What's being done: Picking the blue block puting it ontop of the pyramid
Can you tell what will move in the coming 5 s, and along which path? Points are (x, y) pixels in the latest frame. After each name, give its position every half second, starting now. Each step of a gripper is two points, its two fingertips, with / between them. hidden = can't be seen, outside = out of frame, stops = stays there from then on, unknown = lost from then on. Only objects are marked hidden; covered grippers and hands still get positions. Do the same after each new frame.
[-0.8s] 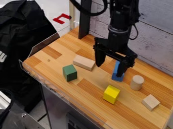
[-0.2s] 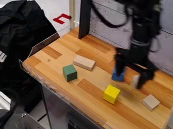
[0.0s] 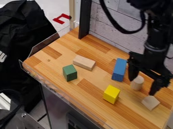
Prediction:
wooden cylinder: (137, 83) (137, 83) (137, 83) (137, 83) (137, 83) (137, 83) (135, 80) (124, 84) (118, 86) (116, 86) (114, 87)
black robot gripper: (131, 81)/(151, 95) (134, 81)/(154, 95) (134, 81)/(154, 94) (128, 79)/(148, 91) (125, 81)/(144, 92) (128, 83)/(142, 92) (126, 81)/(140, 89) (115, 85)/(129, 93) (109, 88)/(124, 96) (107, 88)/(121, 96) (105, 89)/(119, 96)

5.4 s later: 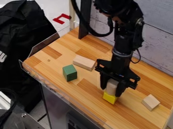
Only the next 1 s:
black robot gripper: (103, 89)/(117, 97) (102, 86)/(119, 96) (100, 76)/(123, 88)

